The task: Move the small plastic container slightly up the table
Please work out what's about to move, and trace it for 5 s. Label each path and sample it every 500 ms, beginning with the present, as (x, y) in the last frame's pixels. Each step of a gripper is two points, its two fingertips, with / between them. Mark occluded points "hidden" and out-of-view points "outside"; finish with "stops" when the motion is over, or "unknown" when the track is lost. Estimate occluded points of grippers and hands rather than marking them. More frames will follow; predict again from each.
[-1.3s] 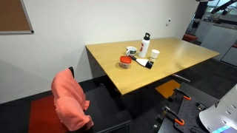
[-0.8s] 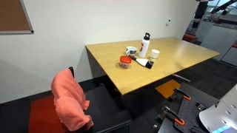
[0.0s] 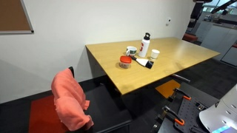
gripper: (191, 28)/(189, 28) (181, 38)/(179, 36) (177, 44)/(175, 42) (170, 47)/(166, 44) (161, 54)/(155, 50) (158, 57)/(153, 54) (150, 58)/(145, 54) (145, 62)/(142, 57) (144, 62)/(141, 57) (139, 63)/(136, 58) (135, 63)/(133, 57)

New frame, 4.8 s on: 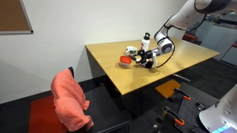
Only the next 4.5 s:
small plastic container with red lid: (125, 62) (125, 62) (125, 62) (125, 62) (123, 62) (121, 60) (119, 54) (116, 49) (112, 50) (110, 52)
gripper: (136, 63)/(134, 57) (135, 63)/(133, 57) (134, 63)/(132, 57) (131, 64)/(130, 58) (129, 63)/(128, 60) (127, 62)/(127, 60) (125, 55)/(124, 53) (122, 50)/(121, 48) (118, 51)/(117, 49) (116, 53)/(115, 49)

